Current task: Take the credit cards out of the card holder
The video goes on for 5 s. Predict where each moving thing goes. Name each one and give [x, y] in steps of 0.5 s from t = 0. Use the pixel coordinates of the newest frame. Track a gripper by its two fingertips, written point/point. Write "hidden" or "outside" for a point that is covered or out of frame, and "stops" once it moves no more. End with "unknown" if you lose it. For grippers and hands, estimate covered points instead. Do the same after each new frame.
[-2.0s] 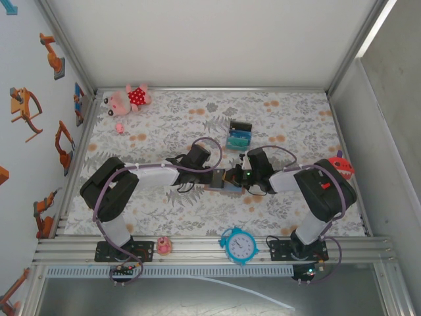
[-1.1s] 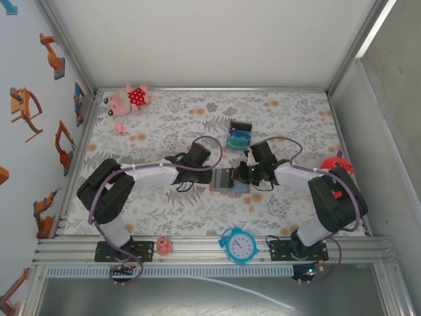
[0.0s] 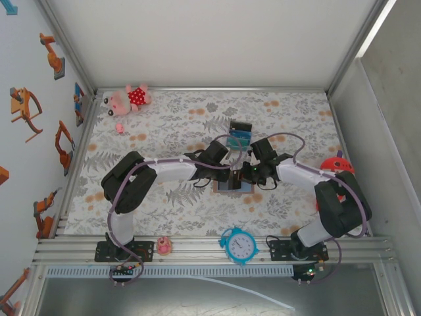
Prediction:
black credit card: [234, 180] [239, 180] [238, 180] [237, 179] [239, 176] [240, 152] [240, 133] [238, 124] stops
robot's left gripper: [226, 175]/[228, 175] [226, 175]/[228, 175] [226, 175]/[228, 175] [226, 175]/[227, 175] [217, 175]/[218, 175] [210, 169]/[215, 172] [187, 153]/[207, 162] [165, 154]/[189, 161] [161, 153]/[185, 158] [156, 154]/[181, 157] [154, 154]/[179, 156]
robot's right gripper: [240, 179]/[240, 179] [244, 178]/[244, 178] [241, 177]/[241, 177] [238, 177]/[240, 178] [241, 174]/[241, 174] [244, 153]/[244, 153] [242, 133]/[242, 133] [239, 121]/[239, 121] stops

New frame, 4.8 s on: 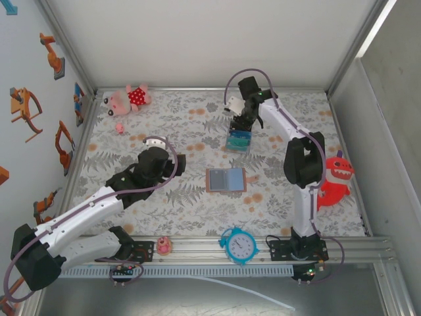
robot's left gripper: [155, 154]/[179, 156] [154, 155]/[179, 157] [153, 153]/[178, 155] [154, 153]/[179, 155] [154, 153]/[179, 155] [155, 152]/[180, 154] [144, 152]/[169, 151] [136, 162]/[161, 158] [127, 170]/[150, 161] stops
robot's right gripper: [242, 122]/[242, 122] [241, 123]/[241, 123] [241, 128]/[241, 128] [241, 129]/[241, 129] [243, 128]/[245, 125] [252, 114]/[257, 112] [249, 130]/[255, 130] [227, 167]/[233, 166] [215, 179]/[226, 178] [210, 184]/[221, 182] [211, 185]/[219, 183]

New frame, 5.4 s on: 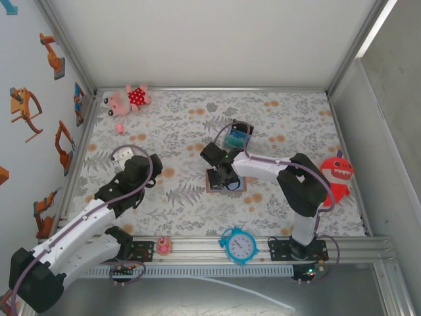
robot's left gripper: [130, 169]/[152, 158] [138, 165]/[161, 157] [161, 163]/[184, 160] [195, 166]/[217, 171] [195, 173]/[217, 178] [186, 169]/[208, 175] [183, 167]/[204, 173] [185, 170]/[204, 174] [185, 176]/[201, 179] stops
robot's right gripper: [218, 183]/[218, 183] [227, 179]/[229, 179] [238, 179]/[243, 178] [249, 173]/[252, 173] [241, 171]/[245, 172] [231, 171]/[234, 172] [226, 174]/[230, 175] [220, 170]/[224, 171] [219, 172]/[222, 172] [218, 177]/[222, 178] [215, 176]/[218, 176]

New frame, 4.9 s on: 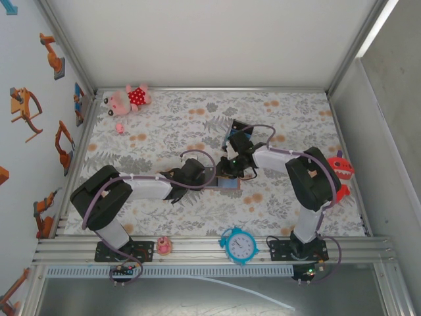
robot's left gripper: [186, 175]/[201, 178] [186, 175]/[200, 178] [186, 175]/[201, 178] [186, 175]/[201, 178] [186, 175]/[202, 178] [189, 175]/[203, 179] [190, 176]/[205, 179] [191, 172]/[210, 177] [194, 171]/[211, 176] stops
robot's right gripper: [216, 175]/[219, 176] [215, 177]/[217, 178] [216, 177]/[216, 177] [214, 174]/[215, 175] [217, 176]/[217, 176] [223, 177]/[223, 177] [225, 176]/[225, 176] [225, 174]/[227, 174] [224, 174]/[228, 176] [223, 175]/[225, 176] [220, 173]/[222, 174]

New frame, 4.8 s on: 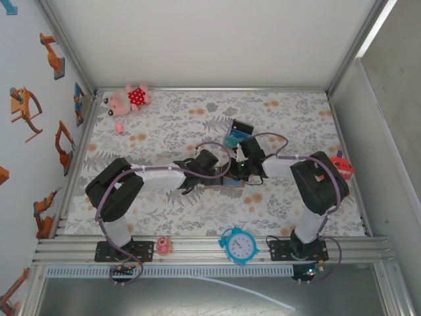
black credit card: [216, 176] [215, 175] [219, 175] [223, 174] [226, 176] [226, 176] [226, 176] [230, 158] [237, 133] [239, 130] [240, 126]
robot's left gripper: [198, 170]/[210, 175] [198, 171]/[209, 174] [198, 170]/[208, 173] [196, 170]/[207, 174] [201, 166]/[214, 172] [205, 172]/[215, 176] [206, 173]/[216, 176] [200, 174]/[210, 178] [196, 169]/[210, 176] [186, 162]/[207, 170] [177, 161]/[199, 166]
robot's right gripper: [221, 174]/[222, 175] [219, 173]/[220, 174] [221, 173]/[221, 173] [228, 171]/[228, 171] [231, 172]/[231, 172] [228, 172]/[228, 172] [225, 174]/[226, 174] [232, 167]/[232, 167] [239, 134]/[239, 134] [240, 124]/[240, 124] [243, 123]/[243, 123]

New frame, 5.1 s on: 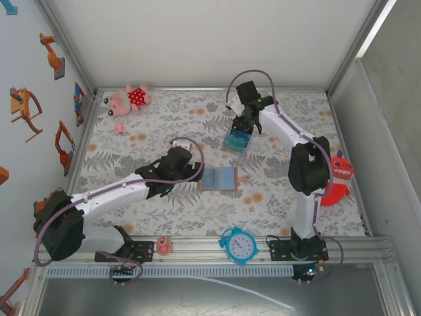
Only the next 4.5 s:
robot's left gripper: [176, 160]/[199, 166] [173, 159]/[196, 164] [172, 158]/[194, 163] [172, 158]/[194, 162] [164, 154]/[188, 155] [142, 164]/[164, 156] [132, 173]/[153, 162] stops
robot's right gripper: [243, 122]/[243, 122] [243, 126]/[243, 126] [242, 128]/[242, 128] [241, 129]/[243, 126] [245, 129]/[249, 127] [231, 169]/[237, 169] [206, 180]/[214, 179] [201, 182]/[211, 179] stops

